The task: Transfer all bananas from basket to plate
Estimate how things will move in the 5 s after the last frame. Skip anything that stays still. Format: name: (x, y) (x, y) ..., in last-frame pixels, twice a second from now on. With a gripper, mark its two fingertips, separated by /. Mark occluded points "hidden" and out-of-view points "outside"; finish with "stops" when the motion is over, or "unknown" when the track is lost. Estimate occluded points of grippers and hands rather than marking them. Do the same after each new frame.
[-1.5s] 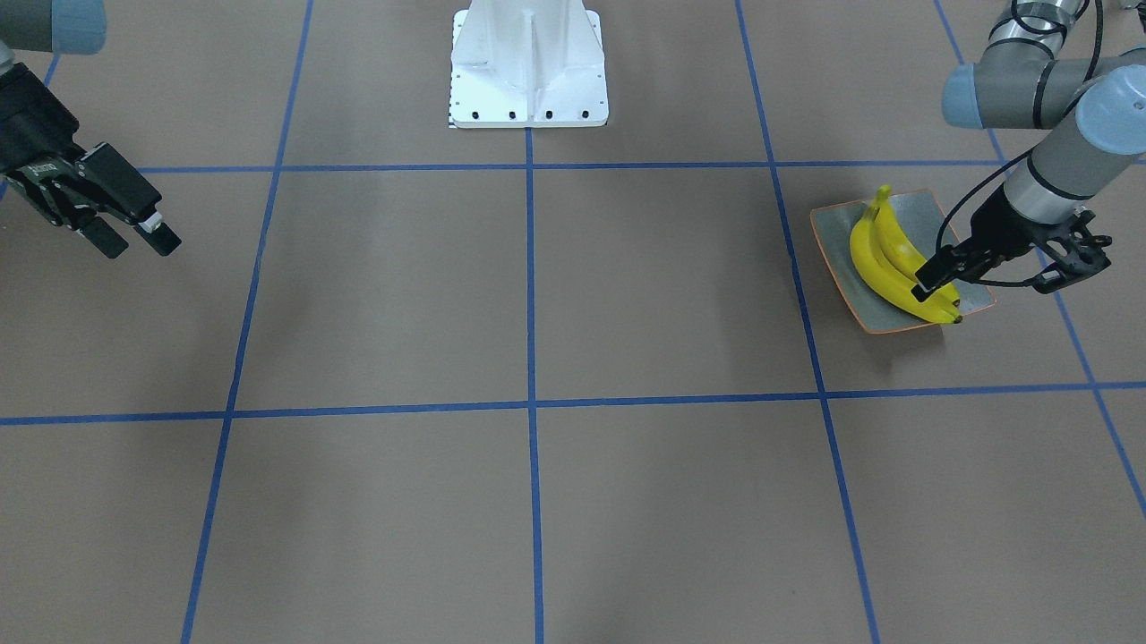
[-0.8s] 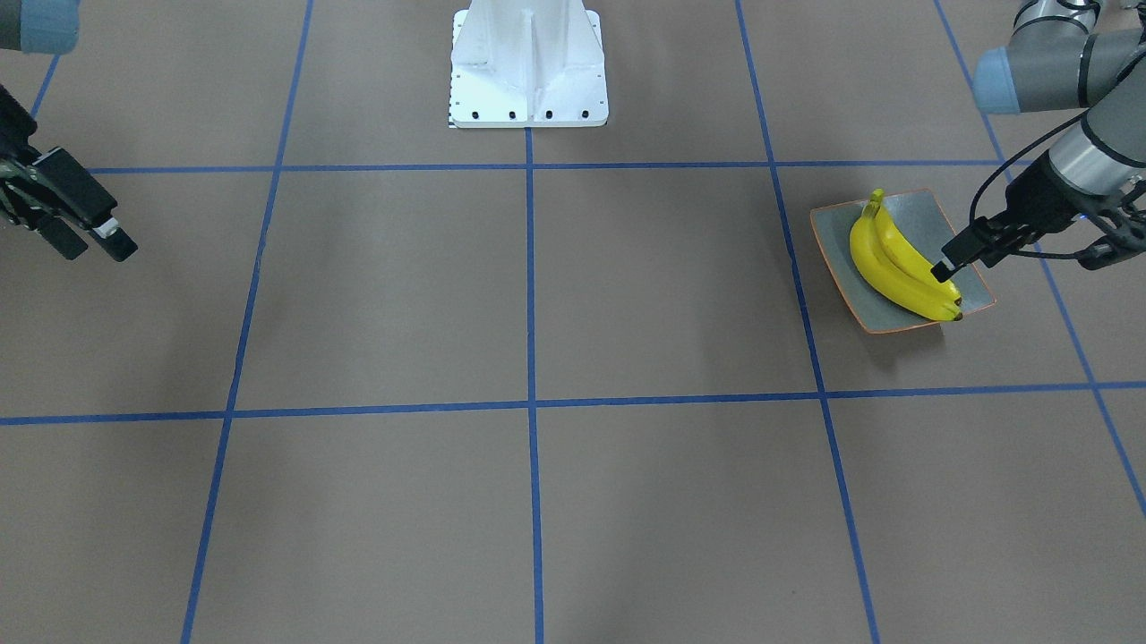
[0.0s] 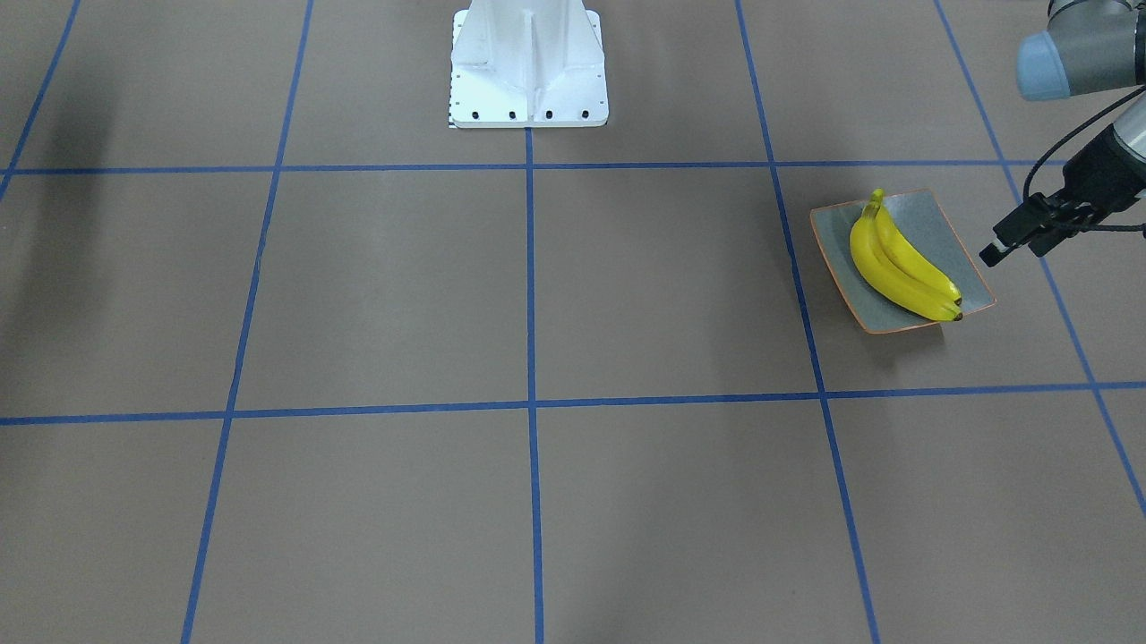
robot's left gripper: (1031, 254)/(985, 262) (1031, 253)/(985, 261) (1030, 253)/(984, 262) (1029, 252)/(983, 260) (1029, 251)/(983, 258) (1028, 249)/(982, 257) (1028, 248)/(982, 255) (1028, 248)/(981, 255) (1027, 248)/(981, 255) (1026, 248)/(980, 255) (1002, 256)/(960, 267)

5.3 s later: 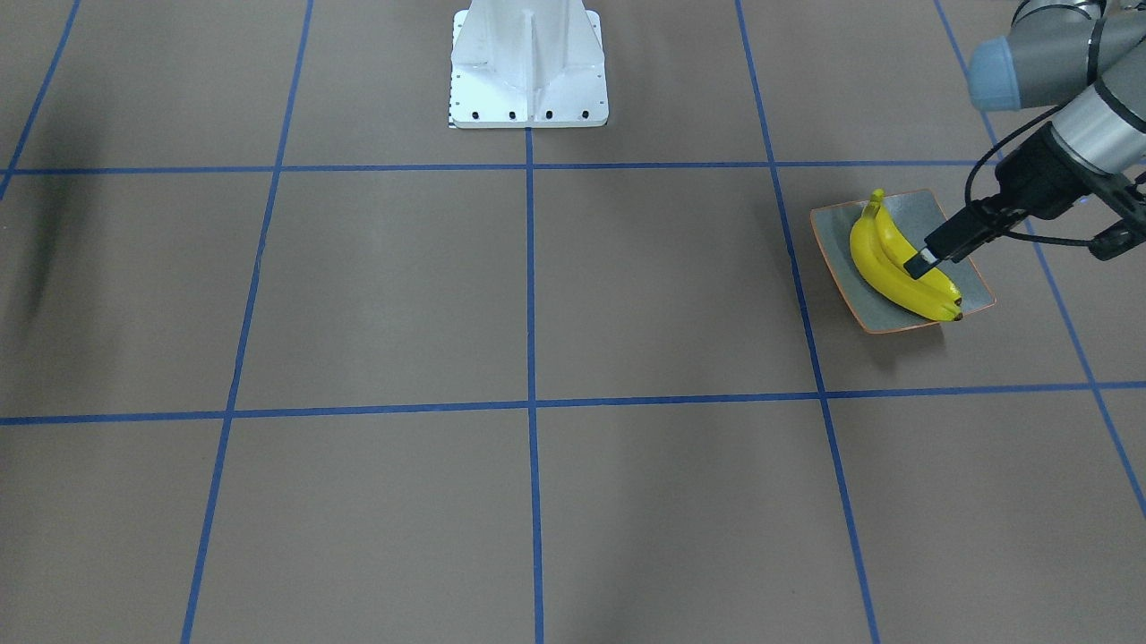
slim bright yellow banana: hidden hidden (203, 299) (329, 269) (389, 255) (416, 248) (442, 241) (453, 234) stops
robot's left gripper: (949, 259)/(911, 273) (847, 266)/(810, 285) (700, 267)/(655, 292) (593, 256)/(539, 282) (544, 242)/(488, 263) (514, 242)/(461, 262) (497, 235)/(447, 258) (480, 236)/(437, 259) (476, 258)/(440, 281) (470, 258)/(439, 280) (458, 264)/(439, 277)
robot's right gripper: outside (51, 261)/(16, 280) (229, 227)/(198, 247) (359, 194)/(331, 214) (408, 190)/(380, 211) (444, 182)/(416, 205) (458, 171)/(432, 195) stops

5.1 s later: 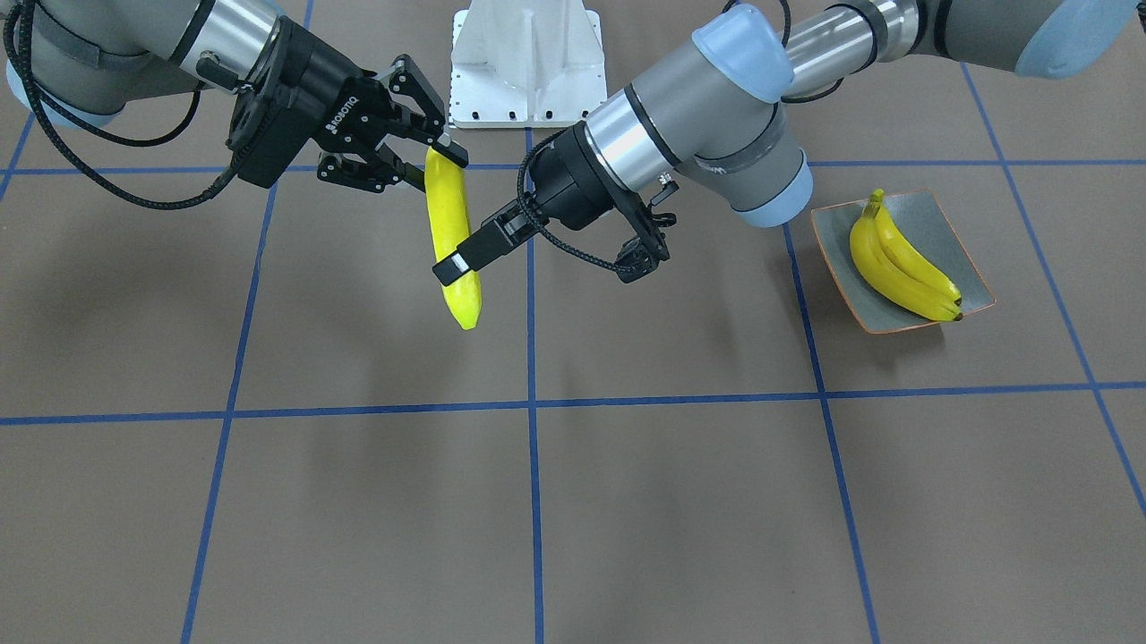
slim bright yellow banana: (451, 236) (484, 224) (517, 212) (629, 213) (807, 228) (881, 235) (954, 242) (974, 241) (958, 234) (943, 227) (936, 232)
robot's left gripper: (456, 265)/(440, 276) (455, 262)/(439, 273) (479, 250)/(465, 260) (617, 239)/(609, 248) (826, 259)/(823, 268) (965, 264)/(967, 276) (1008, 274)/(1014, 291) (974, 263)/(975, 280) (969, 241)/(968, 258) (960, 245)/(958, 262) (961, 244)/(957, 262)
robot's right gripper: (465, 164)/(440, 190) (469, 156)/(430, 197) (461, 145)/(408, 202) (404, 169)/(353, 221) (331, 214)/(280, 255) (292, 243)/(240, 275) (273, 256)/(221, 284) (268, 263)/(215, 289) stops

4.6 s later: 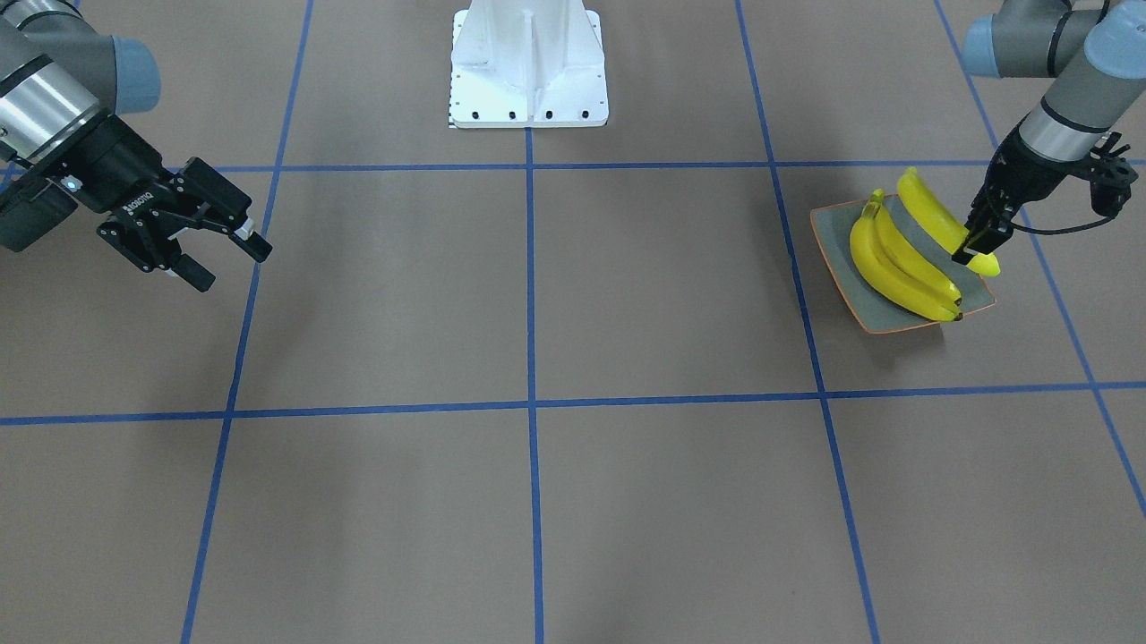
robot's left gripper: (959, 245)/(957, 262) (961, 244)/(956, 262) (960, 239)/(953, 263) (980, 210)/(968, 241) (1007, 205)/(990, 229) stops
robot's right gripper: (265, 259)/(212, 286) (264, 257)/(211, 285) (262, 248)/(210, 278) (208, 258)/(157, 282) (38, 267)/outside outside outside outside outside outside outside

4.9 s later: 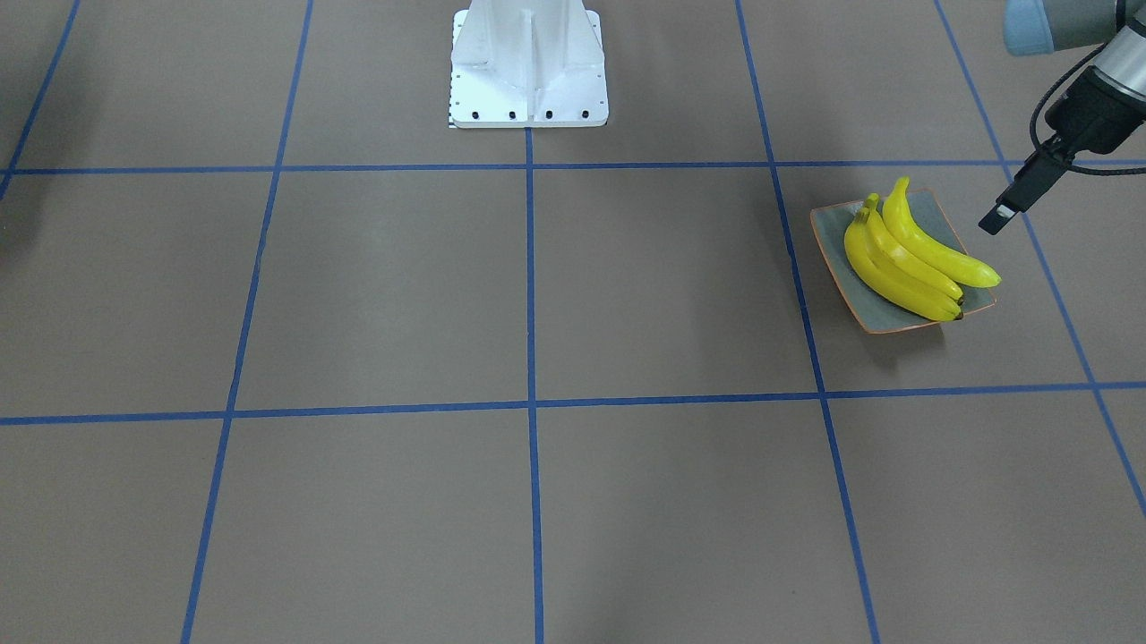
thick golden yellow banana: hidden hidden hidden hidden hidden hidden hidden hidden (437, 234) (451, 230) (473, 224)
robot's left gripper: (1001, 209)/(984, 231) (1002, 209)/(985, 230) (1002, 206)/(985, 227) (999, 202)/(982, 222) (994, 204)/(977, 224) (960, 245)/(949, 270) (887, 276)/(875, 309) (785, 274)/(762, 308) (715, 258)/(683, 287) (648, 225)/(607, 246) (565, 203)/(516, 210)
robot's right gripper: outside outside outside outside outside outside outside (221, 236)/(190, 253) (412, 185)/(383, 204) (476, 177)/(446, 197) (497, 172)/(468, 192)

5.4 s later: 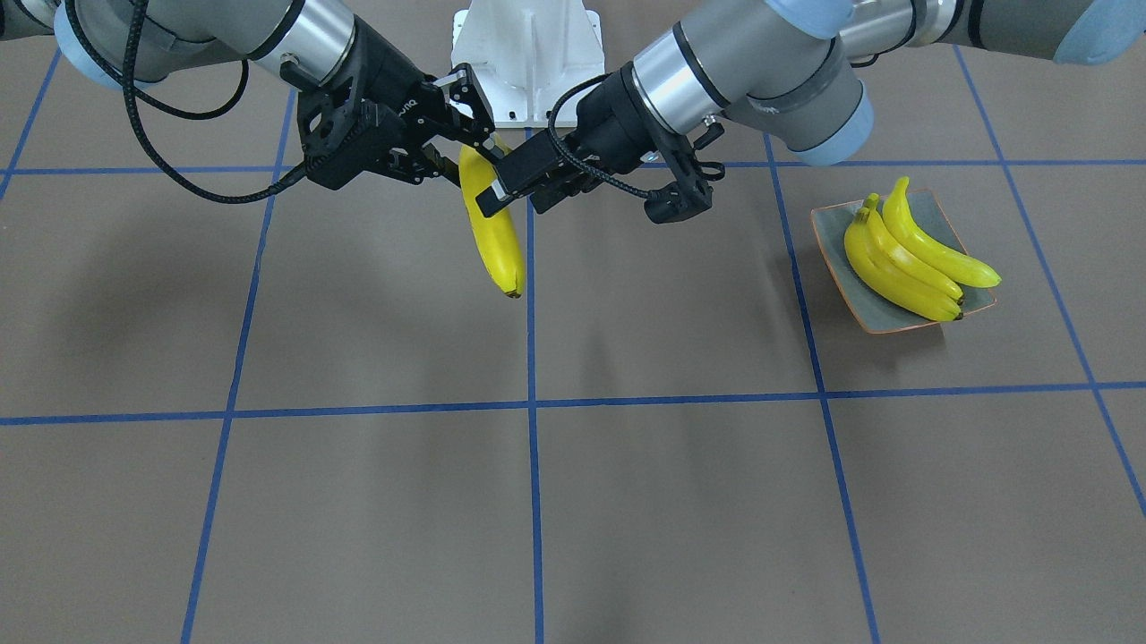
thick golden yellow banana: (491, 218) (491, 208) (492, 197) (498, 188) (510, 182) (521, 175) (672, 238) (754, 245) (826, 245) (859, 235) (872, 220)
robot's left gripper: (533, 208)/(484, 209) (521, 215)/(475, 215) (512, 222)/(475, 222) (505, 224)/(476, 224) (498, 222)/(477, 223) (531, 216)/(514, 218) (692, 274)/(684, 284) (817, 287)/(810, 302) (864, 274)/(854, 292) (887, 261)/(870, 279) (902, 260)/(882, 278)
robot's right gripper: (501, 165)/(472, 185) (503, 155)/(475, 176) (503, 147)/(475, 168) (501, 141)/(474, 162) (506, 134)/(465, 166) (486, 131)/(428, 180) (383, 189)/(328, 228) (311, 241)/(257, 267) (281, 263)/(227, 283) (273, 267)/(219, 285) (271, 267)/(217, 284)

